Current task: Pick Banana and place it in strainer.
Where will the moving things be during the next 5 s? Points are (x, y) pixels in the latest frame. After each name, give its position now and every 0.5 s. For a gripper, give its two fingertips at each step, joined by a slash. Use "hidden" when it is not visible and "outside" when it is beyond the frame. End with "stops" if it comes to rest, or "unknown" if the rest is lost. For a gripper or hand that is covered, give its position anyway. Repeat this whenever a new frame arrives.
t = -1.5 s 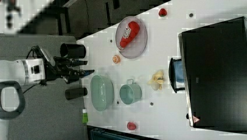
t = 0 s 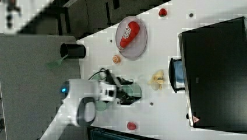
peeled toy banana: (157, 80) (157, 80) (156, 80) (155, 80) (143, 81) (105, 86) (79, 92) (79, 94) (91, 95) (102, 95) (102, 95)
black robot gripper: (133, 82)/(142, 97) (145, 77)/(154, 91) (150, 75)/(157, 86) (151, 74)/(157, 82) (140, 76)/(146, 81) (104, 80)/(110, 87) (77, 86)/(83, 92) (75, 91)/(79, 97) (83, 94)/(86, 102) (91, 94)/(93, 107) (80, 84)/(83, 99)

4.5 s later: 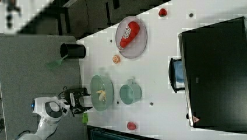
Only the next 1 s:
black robot gripper: (91, 95)/(93, 107) (81, 84)/(84, 100) (71, 73)/(74, 92)

